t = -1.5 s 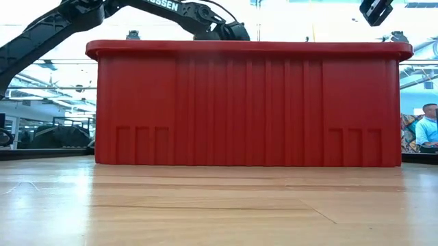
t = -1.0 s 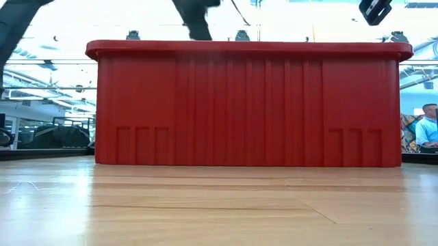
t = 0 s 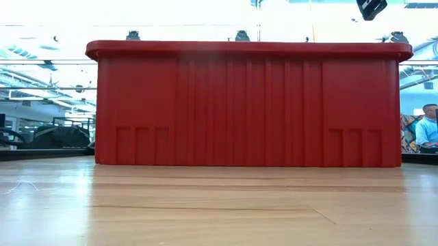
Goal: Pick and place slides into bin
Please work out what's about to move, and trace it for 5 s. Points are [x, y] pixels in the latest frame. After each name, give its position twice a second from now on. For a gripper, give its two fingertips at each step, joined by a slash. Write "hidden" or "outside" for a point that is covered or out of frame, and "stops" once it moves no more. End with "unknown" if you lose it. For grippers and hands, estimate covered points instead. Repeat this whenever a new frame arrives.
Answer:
black sandal: hidden hidden hidden hidden hidden hidden hidden [38, 5] [139, 8] [170, 20] [184, 20]
robot's left gripper: outside outside outside outside outside outside outside outside outside outside [176, 9]/[176, 9]

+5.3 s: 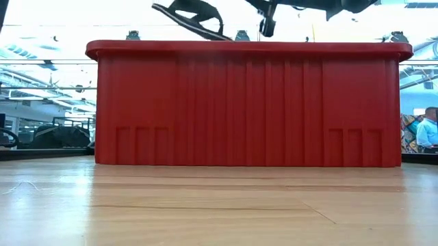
black sandal: [193, 20] [200, 16] [203, 15] [210, 8] [216, 7] [222, 8] [228, 11] [230, 21] hidden [188, 28] [207, 10]
robot's left gripper: [188, 4]/[188, 4] outside outside outside outside outside outside outside outside outside outside
robot's right gripper: outside outside outside/[243, 12] outside/[234, 12] outside/[231, 3] outside outside [226, 6]/[226, 6] [193, 49]/[193, 49] [186, 7]/[186, 7] outside

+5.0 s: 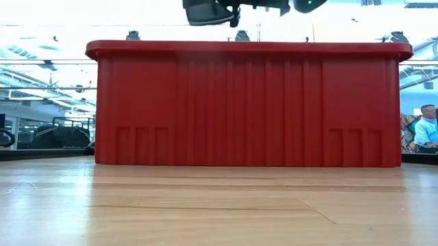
black sandal: [207, 10] hidden hidden hidden hidden hidden hidden [209, 0] [209, 6] [212, 13] [211, 13]
robot's left gripper: outside outside outside outside outside outside outside outside outside [186, 11]/[180, 11] [186, 0]/[180, 1]

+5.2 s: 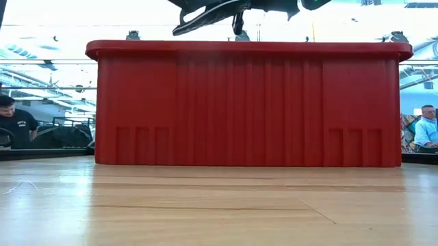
black sandal: [211, 14] [210, 14] [196, 15] [188, 16] hidden hidden hidden hidden hidden hidden hidden
red plastic bin: [248, 103] [248, 103] [248, 103] [248, 103] [248, 103] [248, 103] [244, 103] [240, 103] [238, 102] stops
robot's left gripper: [193, 9]/[187, 9] [199, 12]/[193, 12] [189, 18]/[188, 18] [168, 14]/[168, 14] [162, 45]/[162, 45] [176, 79]/[176, 79] [168, 100]/[168, 100] [166, 85]/[166, 85] [158, 108]/[158, 108] [180, 125]/[179, 126] [189, 114]/[185, 115]

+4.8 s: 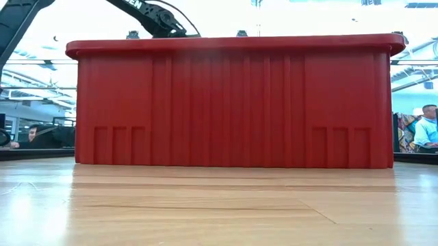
robot's left gripper: [191, 115]/[187, 116] [186, 115]/[182, 115] [180, 111]/[172, 110] [168, 97]/[157, 97] [170, 64]/[167, 62] outside outside outside outside outside [114, 11]/[114, 11]
robot's right gripper: outside outside outside outside outside outside outside outside [359, 5]/[359, 5] [360, 5]/[360, 5] [357, 24]/[357, 24]

